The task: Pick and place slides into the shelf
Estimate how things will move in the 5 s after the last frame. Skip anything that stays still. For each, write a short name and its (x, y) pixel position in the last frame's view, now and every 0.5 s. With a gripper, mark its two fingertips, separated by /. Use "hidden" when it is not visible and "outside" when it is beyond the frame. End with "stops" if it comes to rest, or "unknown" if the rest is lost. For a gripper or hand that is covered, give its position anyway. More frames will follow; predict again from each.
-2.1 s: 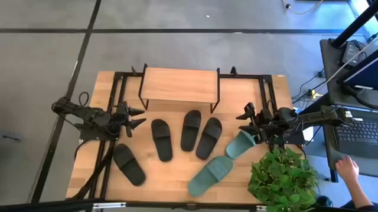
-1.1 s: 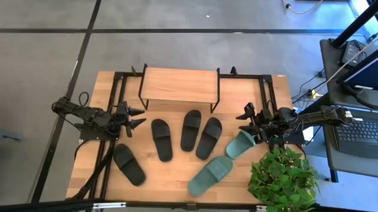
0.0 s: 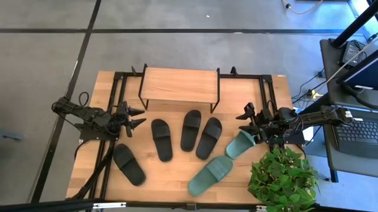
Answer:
robot's right gripper: (239, 127)/(236, 119) (239, 127)/(236, 119) (235, 119)/(233, 113) (234, 117)/(233, 111) (234, 115)/(233, 110) (235, 114)/(234, 108) (226, 114)/(226, 105) (212, 136)/(213, 130) (212, 141)/(213, 135) stops

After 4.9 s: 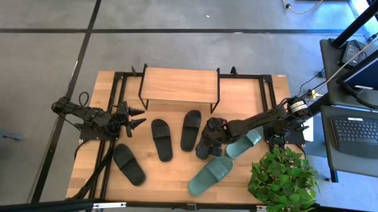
black slide sandal: (209, 138) (208, 137) (207, 137) (207, 137) (207, 136) (207, 136) (207, 136) (207, 136) (207, 137) (209, 138) (207, 124)
robot's right gripper: (211, 141)/(213, 136) (210, 142)/(212, 135) (209, 145)/(212, 135) (209, 139)/(212, 129) (209, 135)/(212, 125) (209, 137)/(212, 127) (211, 137)/(214, 127) (210, 137)/(213, 127) (211, 135)/(213, 129) (212, 133)/(212, 132) (206, 128)/(206, 128)

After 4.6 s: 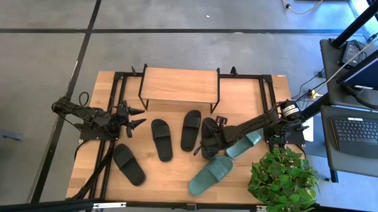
black slide sandal: (210, 138) (207, 120) (204, 103) (201, 85) (205, 85) (207, 86) stops
robot's right gripper: (212, 132)/(212, 132) (203, 125)/(203, 125) (202, 82)/(202, 82) (203, 75)/(203, 75) (207, 76)/(207, 75) (209, 76)/(209, 76) stops

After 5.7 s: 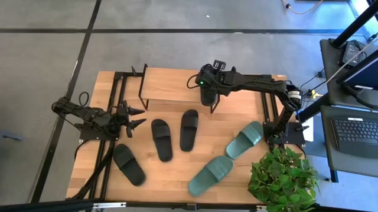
robot's right gripper: (210, 77)/(212, 73) (208, 81)/(209, 76) (207, 82)/(209, 77) (207, 83)/(208, 78) (205, 83)/(209, 74) (204, 93)/(208, 84) (196, 118)/(197, 107) (192, 136)/(191, 124) (192, 138)/(193, 128) (191, 134)/(193, 124) (189, 133)/(192, 123)

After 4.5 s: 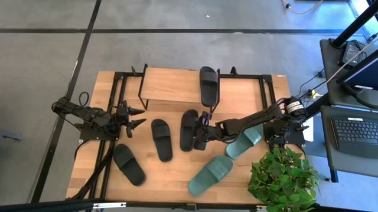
black slide sandal: (189, 130) (189, 129) (189, 129) (190, 128) (190, 129) (190, 131) (184, 128) (177, 125) (183, 100) (186, 87) (188, 84)
robot's right gripper: (191, 134)/(193, 124) (189, 133)/(192, 123) (189, 133)/(192, 124) (190, 128)/(193, 121) (191, 124)/(193, 119) (190, 124)/(191, 124) (180, 123)/(180, 122) (177, 111)/(177, 111) (185, 86)/(185, 86) (188, 75)/(188, 75) (190, 74)/(190, 74)

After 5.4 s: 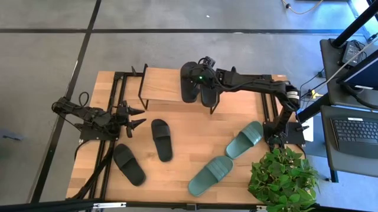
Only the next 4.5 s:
robot's right gripper: (192, 72)/(192, 72) (192, 76)/(192, 76) (192, 76)/(192, 75) (193, 78)/(194, 76) (193, 80)/(196, 74) (192, 82)/(196, 73) (193, 85)/(197, 76) (190, 105)/(192, 94) (184, 122)/(185, 111) (173, 127)/(173, 117)

